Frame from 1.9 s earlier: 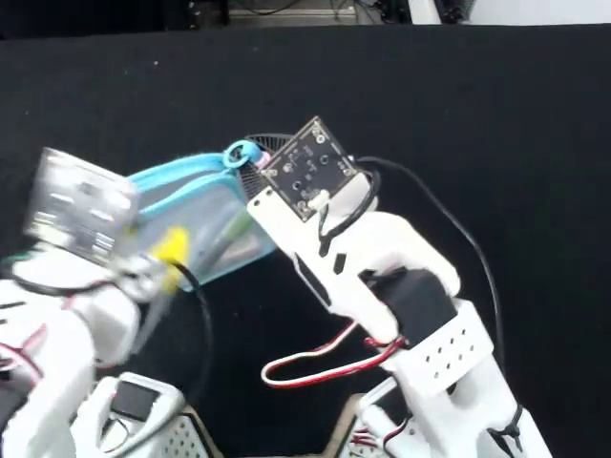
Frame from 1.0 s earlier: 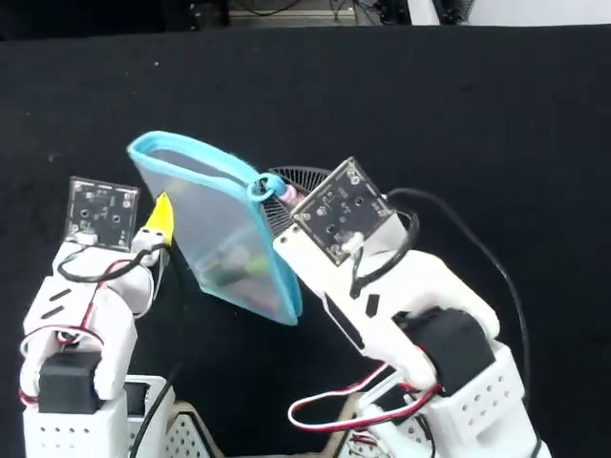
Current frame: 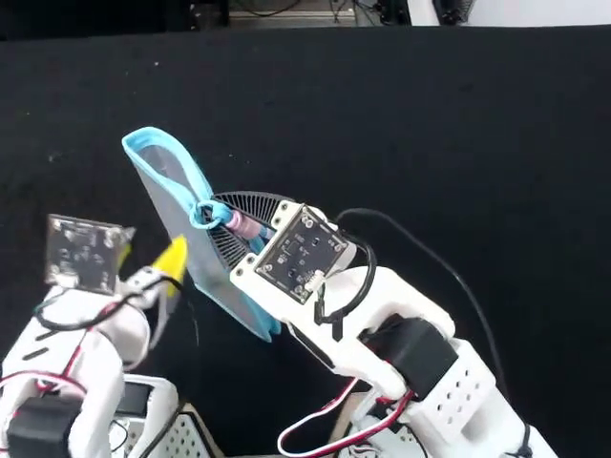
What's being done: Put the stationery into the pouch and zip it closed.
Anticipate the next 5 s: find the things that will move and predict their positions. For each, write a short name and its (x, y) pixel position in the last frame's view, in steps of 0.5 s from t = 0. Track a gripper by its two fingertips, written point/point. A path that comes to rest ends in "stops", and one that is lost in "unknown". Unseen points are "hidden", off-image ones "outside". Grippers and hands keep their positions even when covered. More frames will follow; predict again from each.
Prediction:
blue-trimmed mesh zipper pouch: (199, 231) (193, 229) (184, 226) (177, 231) (175, 235) (175, 235) (176, 231) (179, 225) (181, 224) (182, 227) (154, 223)
left gripper: (136, 228)/(183, 235) (182, 238)/(222, 261) (168, 227)/(209, 246) (156, 248)/(204, 263) (152, 260)/(200, 275) (159, 272)/(208, 290) (165, 266)/(213, 283) (167, 244)/(213, 255) (165, 239)/(212, 247) (182, 244)/(223, 265) (149, 238)/(187, 253)
right gripper: (205, 207)/(214, 195) (204, 209)/(213, 197) (204, 213)/(212, 202) (202, 218)/(211, 205) (202, 220)/(210, 206) (202, 218)/(210, 204) (202, 216)/(210, 203) (202, 216)/(211, 202) (202, 216)/(211, 202) (202, 216)/(211, 202) (179, 241)/(186, 228)

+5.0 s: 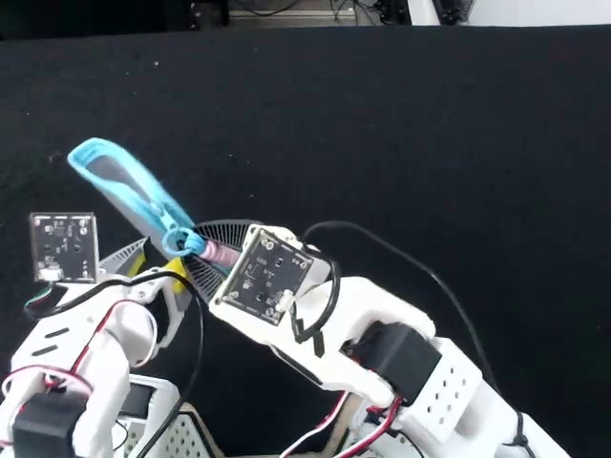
blue-trimmed mesh zipper pouch: (154, 223) (155, 245) (158, 252) (160, 252) (170, 242) (179, 233) (186, 228) (196, 225) (201, 214) stops
left gripper: (149, 238)/(187, 253) (126, 267)/(181, 273) (126, 281)/(188, 287) (149, 286)/(207, 303) (141, 263)/(192, 280) (145, 254)/(181, 264) (168, 253)/(183, 258) (185, 246)/(196, 254) (191, 235)/(204, 245) (193, 229)/(205, 239) (193, 231)/(205, 241)
right gripper: (179, 241)/(186, 228) (175, 248)/(182, 233) (175, 248)/(181, 234) (176, 247)/(182, 233) (174, 247)/(181, 234) (174, 243)/(181, 230) (184, 232)/(192, 219) (216, 226)/(225, 213) (228, 242)/(239, 225) (231, 248)/(254, 218) (229, 253)/(266, 206)

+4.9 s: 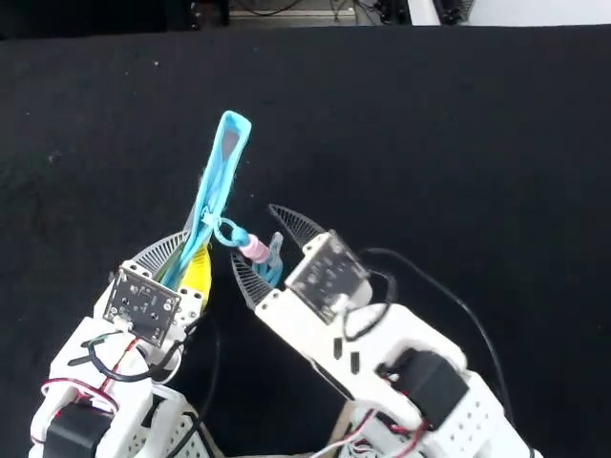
blue-trimmed mesh zipper pouch: (201, 211) (202, 211) (203, 212) (213, 216) (222, 220) (227, 220) (228, 219) (228, 219) (231, 217) (235, 216) (237, 215)
left gripper: (193, 231)/(205, 240) (193, 231)/(206, 241) (194, 232)/(207, 242) (202, 236)/(215, 247) (211, 239)/(223, 251) (218, 239)/(230, 251) (219, 239)/(231, 250) (219, 239)/(231, 250) (220, 239)/(233, 251) stops
right gripper: (231, 251)/(268, 204) (221, 262)/(257, 212) (210, 273)/(245, 219) (217, 267)/(243, 228) (223, 262)/(241, 236) (232, 252)/(244, 235) (240, 245)/(252, 228) (240, 245)/(252, 228) (252, 235)/(265, 219) (265, 225)/(277, 210) (272, 217)/(284, 203)

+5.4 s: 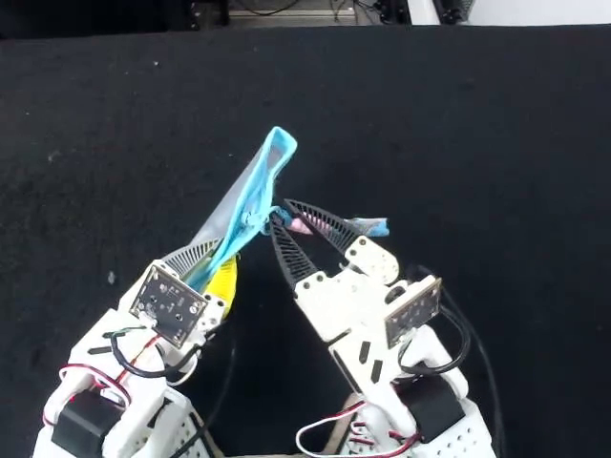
right gripper: (269, 213)/(284, 199) (264, 204)/(277, 190) (289, 185)/(301, 174) (314, 165)/(325, 158) (331, 161)/(345, 155) (267, 222)/(303, 185) (267, 208)/(299, 172) (275, 200)/(303, 169) (284, 192)/(306, 166) (295, 182)/(312, 161) (295, 169)/(311, 151)

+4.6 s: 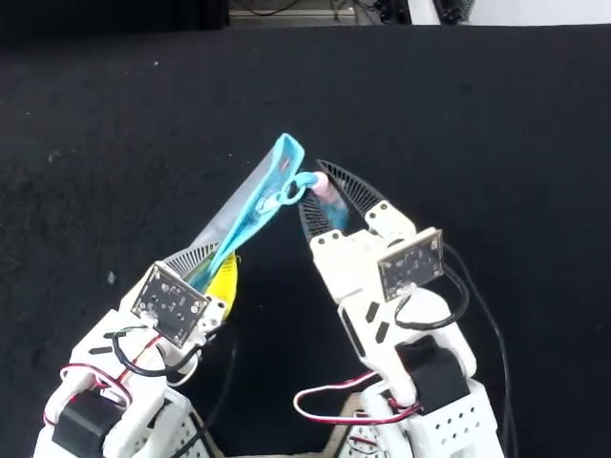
left gripper: (221, 242)/(235, 251) (221, 242)/(234, 250) (221, 242)/(235, 250) (221, 242)/(235, 251) (221, 242)/(234, 251) (221, 240)/(234, 247) (224, 233)/(236, 239) (229, 231)/(241, 237) (236, 231)/(251, 238) (239, 223)/(261, 234) (245, 210)/(270, 223)
right gripper: (299, 178)/(316, 159) (294, 167)/(310, 149) (307, 153)/(323, 141) (307, 150)/(320, 142) (301, 157)/(313, 148) (292, 170)/(304, 157) (292, 173)/(305, 161) (288, 187)/(303, 173) (280, 204)/(296, 185) (278, 208)/(294, 186) (278, 208)/(295, 186)

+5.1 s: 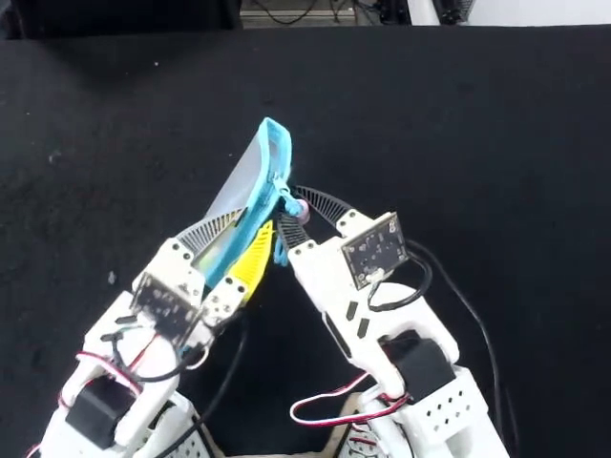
blue-trimmed mesh zipper pouch: (243, 208) (256, 196) (254, 192) (244, 187) (232, 207) (233, 210) (243, 216) (242, 217) (244, 220) (243, 219) (238, 215)
left gripper: (246, 207)/(272, 219) (251, 191)/(276, 203) (241, 198)/(260, 208) (240, 190)/(252, 198) (223, 219)/(237, 227) (225, 223)/(238, 232) (244, 236)/(256, 246) (244, 239)/(255, 250) (242, 242)/(253, 253) (236, 240)/(248, 250) (228, 235)/(239, 244)
right gripper: (278, 208)/(295, 186) (278, 203)/(294, 186) (278, 198)/(292, 186) (278, 197)/(291, 185) (274, 201)/(285, 185) (292, 180)/(305, 170) (300, 157)/(311, 151) (304, 149)/(314, 144) (311, 156)/(322, 152) (309, 173)/(327, 166) (293, 183)/(324, 167)

